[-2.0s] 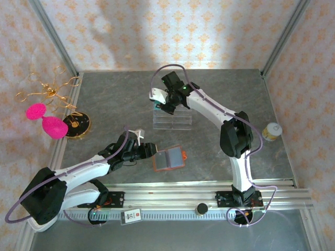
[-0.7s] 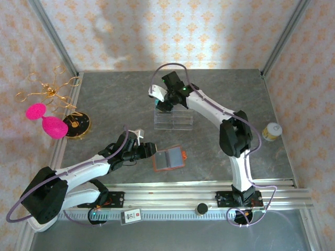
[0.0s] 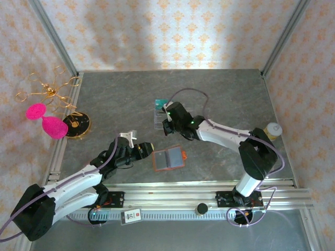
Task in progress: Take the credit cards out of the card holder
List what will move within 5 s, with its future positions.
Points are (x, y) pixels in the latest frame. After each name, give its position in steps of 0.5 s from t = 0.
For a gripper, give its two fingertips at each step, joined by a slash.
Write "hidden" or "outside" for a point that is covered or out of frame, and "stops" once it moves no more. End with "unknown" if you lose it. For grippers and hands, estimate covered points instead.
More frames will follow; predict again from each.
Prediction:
robot's left gripper: (145, 148)/(153, 146) (145, 148)/(153, 145) (144, 147)/(152, 145) (140, 147)/(148, 145) (138, 150)/(146, 148) (139, 151)/(147, 148) (150, 155)/(150, 155) (160, 155)/(160, 155) (169, 157)/(169, 157) (168, 157)/(168, 157) (152, 156)/(152, 156)
robot's right gripper: (166, 123)/(166, 123) (164, 112)/(164, 112) (164, 109)/(164, 109) (158, 137)/(164, 134) (158, 156)/(164, 152) (159, 158)/(159, 157) (160, 156)/(160, 156) (161, 152)/(166, 151) (172, 151)/(172, 151) (172, 156)/(172, 156) (173, 156)/(173, 156)

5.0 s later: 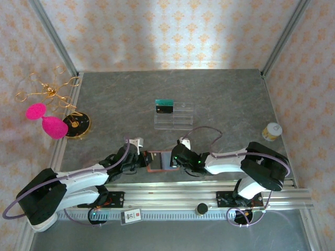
black credit card: (155, 161) (157, 162) (157, 162) (158, 162) (159, 162) (162, 162) (162, 162) (164, 162) (167, 157) (170, 146) (167, 117)
robot's left gripper: (152, 156)/(152, 156) (150, 159)/(150, 159) (151, 159)/(151, 159) (152, 158)/(153, 158) (152, 158)/(153, 158) (153, 158)/(153, 158) (157, 156)/(157, 156) (159, 160)/(159, 160) (160, 160)/(160, 160) (162, 154)/(166, 154) (160, 154)/(166, 154)
robot's right gripper: (173, 156)/(173, 156) (167, 152)/(170, 152) (160, 157)/(162, 157) (162, 157)/(165, 157) (163, 158)/(164, 158) (167, 158)/(167, 158) (169, 158)/(169, 158) (168, 159)/(169, 159) (172, 158)/(172, 158) (173, 144)/(173, 144) (171, 115)/(171, 115)

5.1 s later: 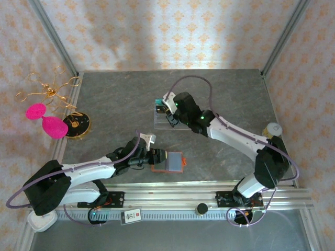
robot's left gripper: (159, 153)/(166, 154) (159, 151)/(166, 151) (158, 152)/(164, 152) (156, 152)/(163, 152) (156, 152)/(162, 152) (152, 147)/(159, 147) (146, 151)/(154, 149) (146, 149)/(153, 148) (145, 148)/(152, 147) (139, 152)/(147, 150) (139, 152)/(147, 151)
robot's right gripper: (169, 111)/(169, 111) (164, 103)/(164, 103) (163, 104)/(163, 104) (164, 106)/(164, 106) (161, 109)/(162, 105) (158, 104)/(159, 103) (169, 114)/(169, 114) (166, 107)/(166, 107) (157, 119)/(163, 118) (157, 158)/(163, 155) (161, 160)/(161, 160)

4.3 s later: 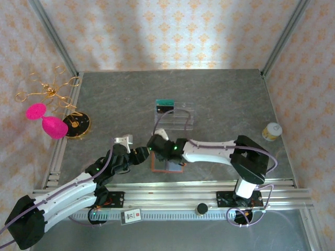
robot's left gripper: (140, 151)/(148, 149) (139, 152)/(147, 150) (142, 156)/(148, 155) (142, 155)/(148, 154) (146, 156)/(149, 156) (154, 158)/(154, 158) (156, 159)/(156, 159) (170, 161)/(170, 161) (172, 160)/(172, 160) (162, 160)/(162, 160) (155, 162)/(155, 162)
robot's right gripper: (159, 150)/(165, 147) (158, 161)/(163, 158) (162, 159)/(162, 159) (157, 161)/(161, 159) (161, 160)/(161, 160) (159, 160)/(159, 160) (158, 160)/(161, 159) (177, 154)/(181, 154) (176, 159)/(176, 159) stops

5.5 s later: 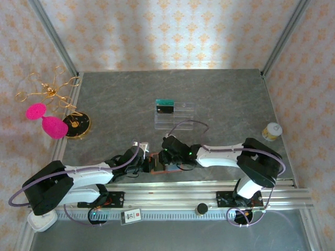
black credit card: (158, 163) (159, 162) (163, 162) (170, 162) (171, 134) (171, 117) (168, 112) (165, 108) stops
robot's left gripper: (155, 162)/(155, 162) (156, 161)/(156, 161) (157, 161)/(157, 161) (158, 161)/(158, 161) (160, 156)/(164, 157) (161, 153)/(166, 154) (160, 149)/(166, 150) (158, 151)/(164, 151) (157, 151)/(163, 151) (156, 152)/(162, 152) (156, 149)/(161, 149)
robot's right gripper: (160, 157)/(163, 157) (163, 157)/(165, 157) (169, 157)/(169, 157) (176, 156)/(176, 156) (176, 132)/(176, 132) (167, 105)/(167, 105) (164, 98)/(164, 98) (163, 103)/(163, 103) (164, 106)/(164, 106) (160, 109)/(161, 105) (155, 103)/(158, 100)

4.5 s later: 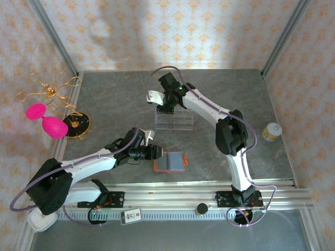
robot's left gripper: (156, 152)/(162, 152) (156, 149)/(161, 149) (148, 149)/(155, 149) (147, 148)/(154, 148) (146, 148)/(153, 147) (143, 151)/(150, 150) (141, 152)/(148, 151) (142, 154)/(148, 153) (145, 155)/(150, 154) (145, 156)/(150, 156) (155, 159)/(155, 159)
robot's right gripper: (160, 109)/(161, 105) (155, 103)/(158, 100) (170, 121)/(170, 121) (167, 112)/(167, 112) (165, 111)/(167, 111) (160, 143)/(165, 140) (159, 162)/(165, 158) (161, 160)/(161, 160) (158, 163)/(163, 160) (159, 160)/(159, 160) (158, 160)/(158, 160)

